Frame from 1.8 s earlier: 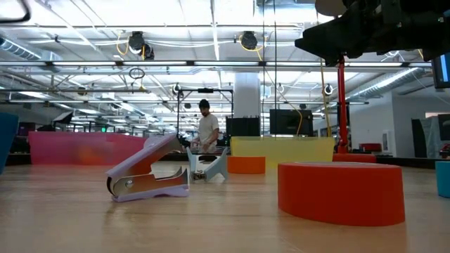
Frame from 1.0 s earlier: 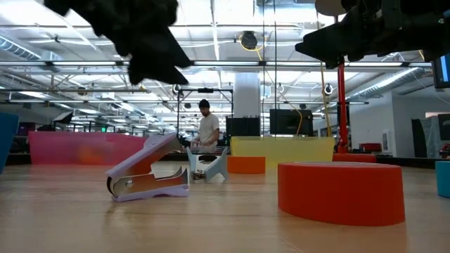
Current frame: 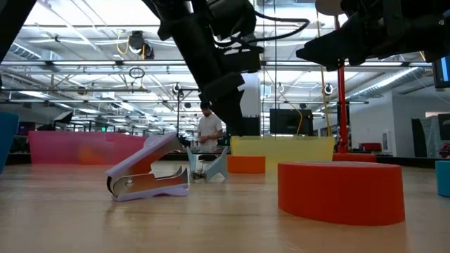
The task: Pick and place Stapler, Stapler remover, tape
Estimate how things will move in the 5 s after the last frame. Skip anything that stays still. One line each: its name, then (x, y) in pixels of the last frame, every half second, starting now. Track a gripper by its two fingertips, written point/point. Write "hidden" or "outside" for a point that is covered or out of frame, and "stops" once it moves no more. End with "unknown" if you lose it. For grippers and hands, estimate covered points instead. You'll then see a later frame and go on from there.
orange tape roll: (246, 164) (243, 164) (240, 164) (192, 93) (112, 34) hidden hidden hidden hidden hidden hidden
robot's left gripper: (242, 132)/(245, 135) (240, 153)/(246, 154) (234, 167)/(239, 169) (209, 127)/(210, 127) (129, 38)/(131, 36) outside outside outside outside outside outside
robot's right gripper: (302, 49)/(297, 55) (302, 50)/(297, 55) (302, 51)/(297, 57) (302, 52)/(297, 58) (303, 55)/(298, 61) (303, 55)/(298, 60) (303, 55)/(298, 60) (303, 55)/(298, 60) (303, 53)/(298, 59) (303, 55)/(298, 61) (338, 65)/(322, 72)

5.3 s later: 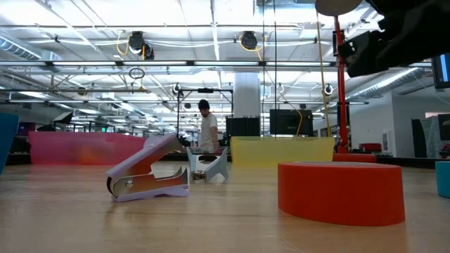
blue tape roll: (447, 179) (447, 179) (447, 179) (447, 179) (446, 180) (444, 178) (431, 175) (421, 174) (432, 178) (430, 179) (417, 175)
robot's left gripper: outside (67, 22)/(72, 9) (105, 28)/(110, 18) (112, 30)/(117, 22) (113, 29)/(119, 20) (115, 27)/(121, 17) (115, 27)/(121, 17) (128, 19)/(133, 6) (149, 41)/(154, 29) (149, 54)/(155, 43) (150, 53)/(155, 43)
robot's right gripper: (368, 66)/(347, 73) (430, 117)/(403, 126) outside/(421, 152) outside/(433, 149) outside/(437, 201) (434, 200)/(430, 200) (417, 197)/(415, 196) (373, 149)/(372, 149) (368, 106)/(366, 106) (405, 131)/(380, 136) (405, 169)/(376, 169)

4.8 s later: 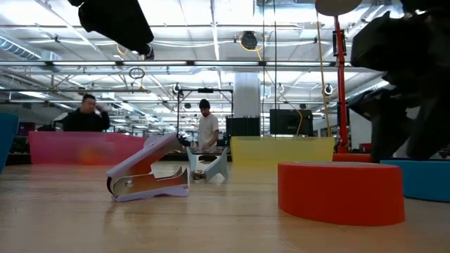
blue tape roll: (426, 180) (404, 167) (400, 170) (397, 174) (395, 176) hidden hidden hidden hidden hidden (114, 60)
robot's left gripper: (149, 54)/(155, 43) (150, 53)/(155, 43) (150, 53)/(155, 43) (150, 53)/(155, 43) (156, 48)/(161, 36) outside outside outside outside outside (126, 73)/(126, 70)
robot's right gripper: (408, 166)/(378, 165) (410, 154)/(380, 158) (391, 138)/(364, 147) (388, 172)/(363, 176) (356, 176)/(352, 176) (270, 14)/(267, 16) outside outside outside outside (225, 16)/(222, 18)

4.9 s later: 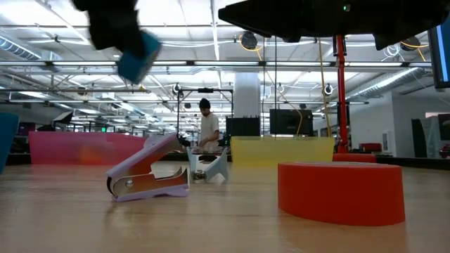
blue tape roll: (139, 57) (17, 71) hidden hidden hidden hidden hidden hidden hidden hidden hidden
red tape roll: (341, 193) (341, 193) (341, 193) (341, 193) (341, 193) (341, 193) (341, 193) (344, 194) (346, 195) (348, 194) (350, 193)
robot's left gripper: (151, 60)/(151, 57) (4, 86)/(5, 85) outside outside outside outside (96, 49)/(95, 20) (113, 35)/(110, 8) stops
robot's right gripper: (223, 12)/(221, 14) (226, 27)/(223, 28) (228, 33)/(224, 35) (228, 34)/(224, 35) (232, 52)/(227, 51) (292, 100)/(272, 95) (317, 63)/(293, 80) (316, 92)/(296, 106) (309, 161)/(293, 169) (322, 153)/(305, 162) (332, 161)/(312, 169)

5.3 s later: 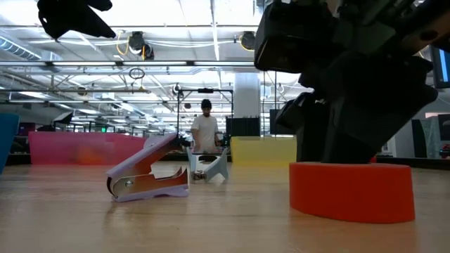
red tape roll: (352, 192) (316, 138) (217, 1) hidden hidden hidden hidden (66, 44) (6, 32) hidden hidden
robot's left gripper: (115, 34)/(113, 8) (123, 19)/outside outside outside outside outside outside (105, 51)/(105, 45) outside outside outside
robot's right gripper: (331, 198)/(312, 198) (291, 171)/(288, 170) outside outside outside outside outside (185, 24)/(183, 18) (207, 64)/(203, 55) (199, 52)/(197, 44) (191, 37)/(191, 30)

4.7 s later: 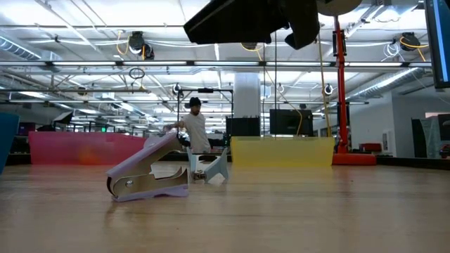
light blue staple remover: (208, 167) (208, 167) (208, 167) (208, 167) (208, 167) (212, 167) (215, 168) (208, 163) (217, 117) (241, 90) (270, 97)
robot's right gripper: (193, 40)/(192, 33) (191, 37)/(191, 30) (231, 95)/(221, 84) (229, 111)/(217, 104) (227, 116)/(216, 109) (231, 166)/(216, 154) (232, 168)/(219, 157) (227, 181)/(219, 172) (228, 156)/(226, 154) (247, 78)/(247, 76) (268, 95)/(268, 95)

